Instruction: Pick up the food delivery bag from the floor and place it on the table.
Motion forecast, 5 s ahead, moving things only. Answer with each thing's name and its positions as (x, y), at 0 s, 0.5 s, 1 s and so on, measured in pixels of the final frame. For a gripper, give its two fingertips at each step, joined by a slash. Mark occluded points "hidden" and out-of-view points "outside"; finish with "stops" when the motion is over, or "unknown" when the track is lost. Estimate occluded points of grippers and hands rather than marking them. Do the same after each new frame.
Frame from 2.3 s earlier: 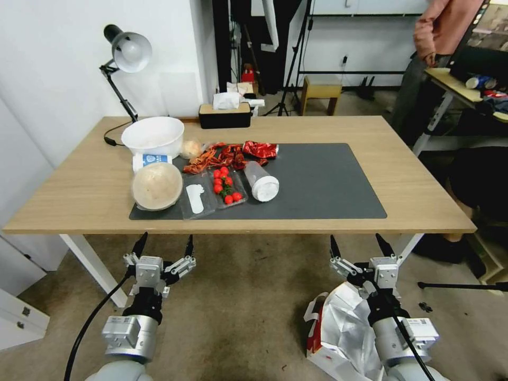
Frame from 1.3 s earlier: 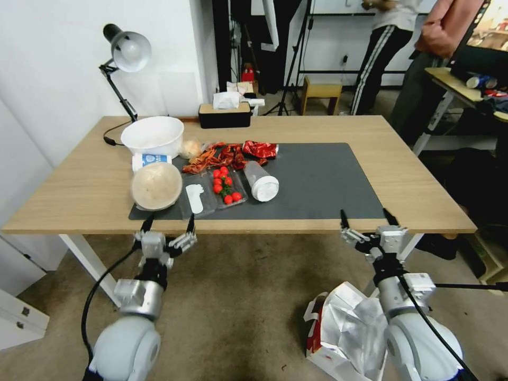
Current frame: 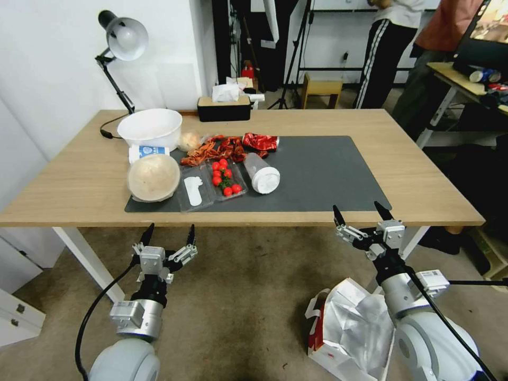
red and white delivery bag: (352, 332) (353, 330) (354, 328) (356, 327) (357, 326) (359, 324) (361, 323) (363, 321) (365, 319) (368, 318) (370, 316)
robot's left gripper: (154, 225)/(193, 226) (155, 225)/(193, 227) (155, 226)/(193, 227) (157, 226)/(194, 227) (158, 226)/(195, 228) (159, 227)/(196, 229) (160, 227)/(197, 229) (161, 227)/(198, 229) stops

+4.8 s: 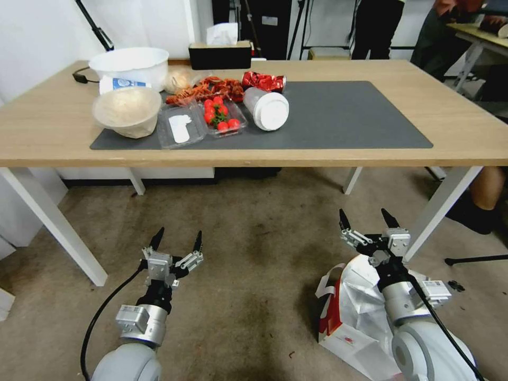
red and white delivery bag: (369, 317) (372, 315) (375, 313) (379, 310) (382, 307) (385, 305) stops
robot's right gripper: (382, 210)/(341, 210) (382, 210)/(341, 210) (383, 209)/(343, 209) (386, 210)/(346, 210) (384, 211)/(343, 211) (383, 212)/(343, 212) (384, 213)/(344, 212) (396, 218)/(355, 216) (454, 232)/(406, 229) (474, 260)/(427, 253) (470, 273)/(425, 265)

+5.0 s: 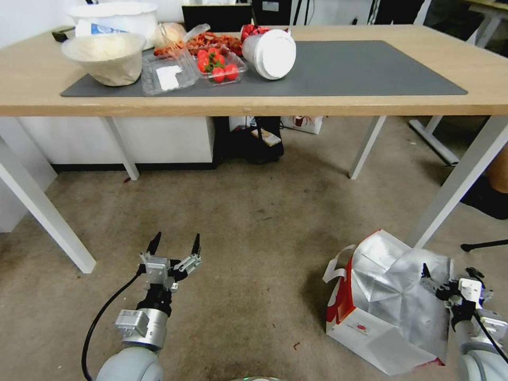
red and white delivery bag: (387, 303) (387, 303) (386, 303) (382, 301) (368, 295) (354, 289) (351, 290) (352, 293) (352, 296) (353, 299) (354, 303)
robot's left gripper: (161, 234)/(198, 235) (160, 235)/(197, 236) (160, 234)/(197, 235) (159, 235)/(196, 236) (155, 233)/(192, 233) (152, 229)/(190, 229) (154, 224)/(193, 227) stops
robot's right gripper: (470, 273)/(425, 265) (457, 274)/(431, 268) (444, 271)/(442, 271) (439, 264)/(439, 264) (400, 232)/(400, 232) (364, 210)/(363, 210) (346, 190)/(346, 190) (343, 198)/(343, 198) (344, 211)/(344, 211) (344, 211)/(344, 211) (344, 215)/(344, 216)

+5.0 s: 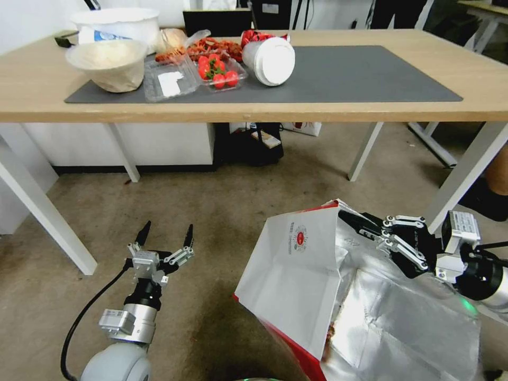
robot's right gripper: (344, 215)/(344, 216) (345, 216)/(345, 216) (345, 216)/(344, 216) (343, 219)/(343, 219) (343, 219)/(343, 219) (342, 219)/(342, 220) (341, 222)/(341, 222) (339, 222)/(339, 222) stops

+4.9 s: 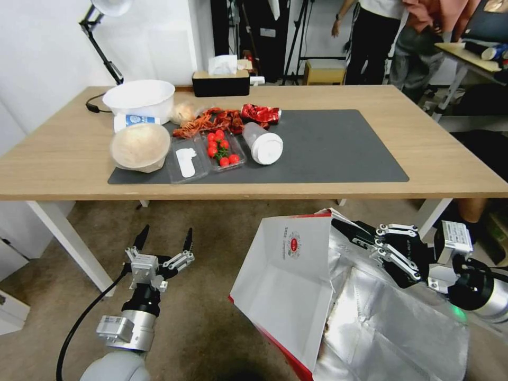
red and white delivery bag: (346, 308) (346, 308) (346, 308) (346, 308) (346, 308) (347, 308) (347, 308) (342, 282) (336, 250) (347, 198) (362, 161)
robot's left gripper: (149, 227)/(191, 229) (150, 226)/(191, 230) (151, 226)/(192, 230) (151, 226)/(192, 230) (151, 227)/(192, 231) (151, 227)/(192, 230) (152, 225)/(193, 228) (152, 225)/(193, 228) (150, 226)/(192, 229) (154, 228)/(196, 232) (159, 230)/(200, 234)
robot's right gripper: (337, 224)/(337, 224) (338, 223)/(338, 223) (338, 224)/(338, 224) (338, 224)/(338, 224) (338, 224)/(338, 224) (338, 224)/(338, 224) (338, 223)/(338, 223) (337, 222)/(337, 222) (350, 170)/(350, 171) (382, 87)/(382, 87) (412, 54)/(412, 54)

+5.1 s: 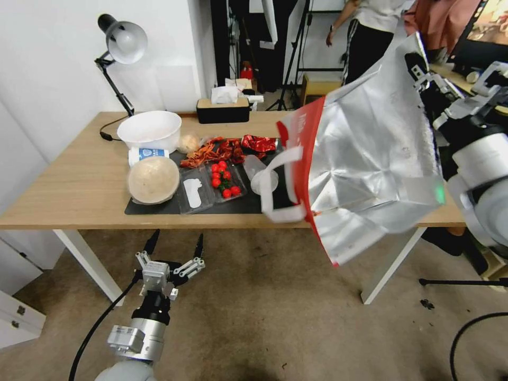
red and white delivery bag: (364, 155) (353, 129) (359, 130) (358, 132) (355, 133) stops
robot's right gripper: (413, 55)/(413, 55) (408, 51)/(408, 50) (399, 70)/(399, 69) (420, 71)/(408, 60) (438, 67)/(415, 47) (450, 84)/(411, 77) (431, 138)/(384, 137) (403, 194)/(360, 197) (390, 225)/(351, 227) (393, 222)/(354, 223) (393, 222)/(354, 223)

